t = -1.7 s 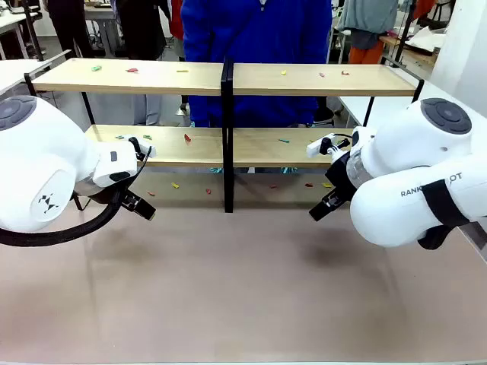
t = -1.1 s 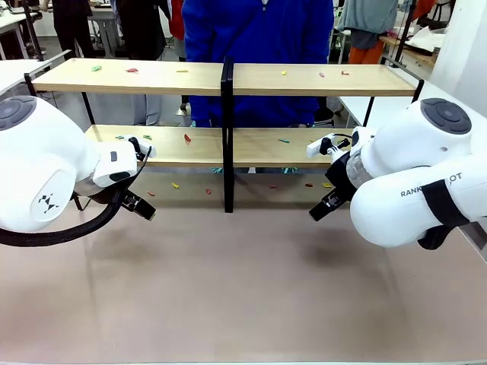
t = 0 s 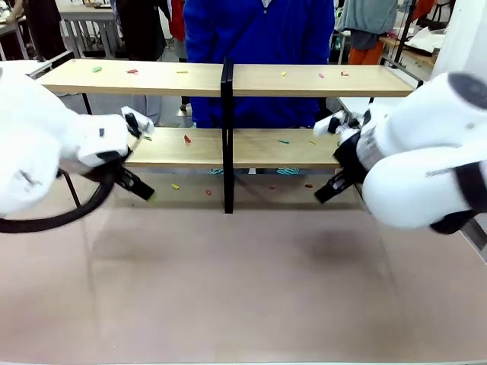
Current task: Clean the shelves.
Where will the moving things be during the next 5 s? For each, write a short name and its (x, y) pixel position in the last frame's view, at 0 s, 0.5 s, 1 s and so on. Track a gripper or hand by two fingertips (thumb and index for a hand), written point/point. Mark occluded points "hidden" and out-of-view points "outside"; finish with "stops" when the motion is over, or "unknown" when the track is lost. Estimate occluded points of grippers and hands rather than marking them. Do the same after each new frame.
turquoise microfiber duster: (287, 164) (282, 143) (278, 121) (278, 91) (283, 50) (288, 9) hidden (303, 4) (309, 14) (316, 26) (317, 21)
hand on the right: outside outside outside (291, 100)/(285, 113) outside outside outside (303, 0)/(292, 4) (304, 2)/(288, 14) (306, 4)/(283, 27) (306, 1)/(285, 22)
robot's left gripper: (151, 210)/(127, 192) (59, 117)/(41, 90) outside outside outside outside outside outside stops
robot's right gripper: (341, 196)/(315, 213) (407, 121)/(381, 146) (449, 86)/(419, 116) (445, 79)/(415, 109) (442, 82)/(414, 111) (440, 88)/(412, 116) (439, 88)/(411, 116) (459, 69)/(424, 86) (457, 79)/(422, 87) stops

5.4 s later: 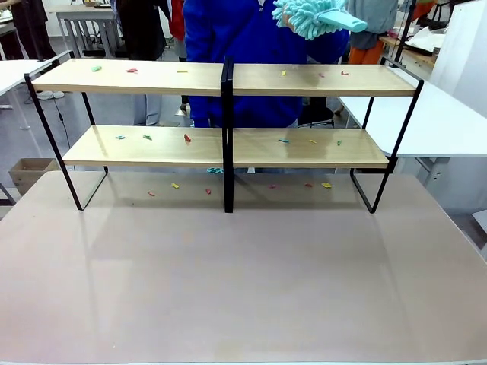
turquoise microfiber duster: (317, 16) (315, 13) (316, 14) (316, 15) (317, 15) (318, 14) (329, 8) hidden hidden hidden hidden
turquoise microfiber duster: (217, 163) (217, 163) (217, 163) (217, 163) (217, 163) (220, 163) (237, 164) (234, 164) hidden hidden (266, 152)
hand on the right: (304, 0)/(285, 17) (302, 0)/(284, 14) (303, 0)/(284, 15) (303, 0)/(285, 16) (304, 0)/(286, 16) (304, 0)/(287, 18) (303, 58)/(304, 67) outside (307, 168)/(311, 173) (302, 154)/(306, 160) (292, 129)/(294, 138)
robot's right gripper: (407, 18)/outside (367, 38)/outside (346, 55)/(330, 13) (336, 51)/(324, 17) (330, 48)/(322, 25) (326, 43)/(323, 35) (336, 34)/(335, 28) outside outside outside outside

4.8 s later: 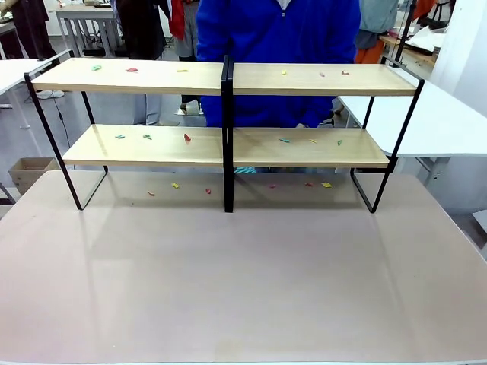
turquoise microfiber duster: hidden hidden (407, 224) (323, 268) (326, 266) (288, 264) (366, 325) (397, 348) (390, 333) (359, 280) (301, 253)
turquoise microfiber duster: (251, 160) (288, 138) (260, 148) (244, 124) (244, 158) (247, 159) (262, 158) (286, 156) (312, 156) (334, 155) (336, 141)
pink paper scrap: (272, 186) (272, 186) (272, 186) (272, 186) (272, 186) (272, 186) (275, 186) (298, 187) (323, 186) hidden hidden
red paper scrap: (309, 185) (309, 185) hidden (309, 185) (309, 185) (309, 185) (309, 185) (309, 185) (324, 184) hidden hidden
yellow paper scrap: (326, 185) (326, 185) hidden (326, 185) (326, 185) (326, 185) (326, 185) (326, 185) (333, 184) (356, 181) hidden
hand on the left: outside (256, 128)/(250, 133) (240, 119)/(237, 125) (239, 100)/(234, 104) (248, 122)/(240, 125) (256, 125)/(248, 127) (271, 126)/(263, 128) (289, 125)/(281, 127) (310, 123)/(303, 127) (325, 120)/(318, 126) (327, 117)/(320, 123)
hand on the right: (294, 131)/(297, 140) (288, 127)/(291, 135) (301, 131)/(304, 139) (314, 132)/(317, 141) (314, 130)/(317, 139) (316, 130)/(319, 139) (318, 130)/(321, 139) (321, 130)/(324, 139) (323, 130)/(326, 139) outside outside
robot's right gripper: outside outside outside (390, 295)/(390, 298) (388, 292)/(387, 294) (319, 277)/(317, 279) outside outside outside outside (330, 270)/(326, 273)

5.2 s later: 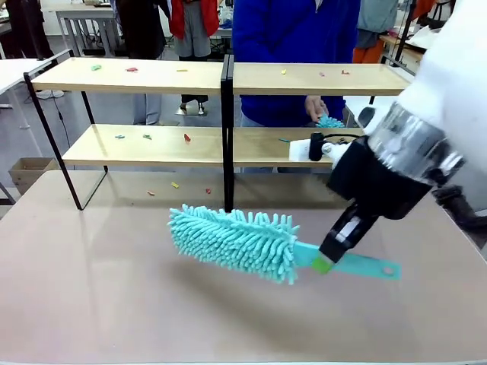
turquoise microfiber duster: (270, 249) (244, 236) (235, 228) (226, 220) (217, 211) (212, 209) (208, 206) (193, 206) (170, 208) (144, 230) (129, 252)
turquoise microfiber duster: (332, 132) (270, 135) hidden hidden hidden hidden hidden (261, 92) (253, 104) (277, 107) (314, 114)
salmon paper scrap: (151, 194) (151, 194) (151, 194) (151, 194) (151, 194) (151, 194) (151, 194) (150, 194) (149, 194) hidden (64, 270)
yellow paper scrap: (175, 186) (175, 186) (175, 186) (175, 186) (175, 186) (175, 186) (175, 186) (171, 186) (148, 189) (125, 197) hidden
hand on the left: (325, 115)/(317, 122) (260, 122)/(256, 127) outside outside outside outside outside (234, 56)/(226, 63) (247, 64)/(239, 68) (282, 68)/(274, 72) (301, 69)/(293, 74)
robot's right gripper: (313, 273)/(309, 276) (280, 267)/(274, 269) (243, 269)/(237, 271) (241, 262)/(235, 263) (231, 245)/(226, 246) (227, 232)/(222, 232) (219, 236)/(214, 237) (200, 237)/(195, 237) (185, 242)/(181, 243) (174, 253)/(170, 254) (183, 276)/(180, 278)

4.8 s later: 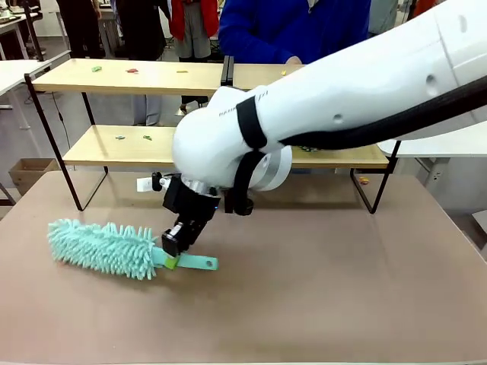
turquoise microfiber duster: (123, 252) (138, 251) (184, 228) (231, 206) (254, 178) (269, 153) (295, 137) (321, 121) (348, 105) (374, 89) (400, 73)
turquoise microfiber duster: (300, 112) (335, 118) (334, 111) (334, 103) hidden hidden hidden hidden hidden hidden hidden
salmon paper scrap: (62, 262) (65, 281) (68, 282) (71, 284) stops
robot's right gripper: (171, 268)/(167, 270) (198, 266)/(195, 268) (216, 250)/(213, 251) (279, 250)/(277, 252) (306, 244)/(305, 245) (371, 150)/(372, 150) outside outside outside outside outside

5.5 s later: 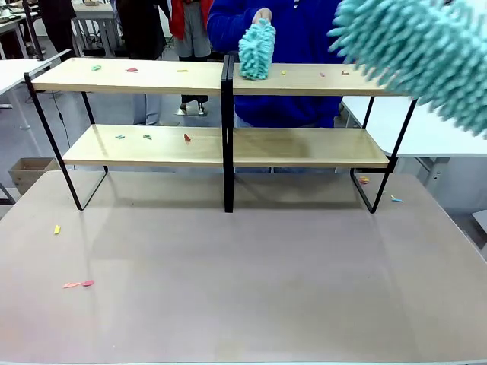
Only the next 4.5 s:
turquoise microfiber duster: (426, 57) (433, 49) (440, 42) (448, 34) (454, 27) (454, 27) (450, 30) (413, 62) (319, 132) (286, 161)
turquoise microfiber duster: (257, 47) (289, 48) (321, 49) (354, 50) (364, 58) (326, 102) (240, 159) hidden hidden hidden
small yellow paper scrap: (284, 73) (318, 107) (352, 141) (386, 174) (408, 196) stops
pink paper scrap: (322, 75) hidden hidden hidden (405, 184) (408, 184) stops
red paper scrap: (345, 73) (359, 102) (373, 130) (387, 159) (396, 195) stops
hand on the left: (267, 21)/(256, 24) (288, 24)/(278, 30) (309, 28)/(300, 35) (330, 31)/(322, 40) (335, 42)/(326, 52) (297, 88)/(286, 93) outside outside outside outside
robot's right gripper: outside outside outside outside outside outside outside outside (365, 172)/(366, 176) (352, 177)/(353, 181)

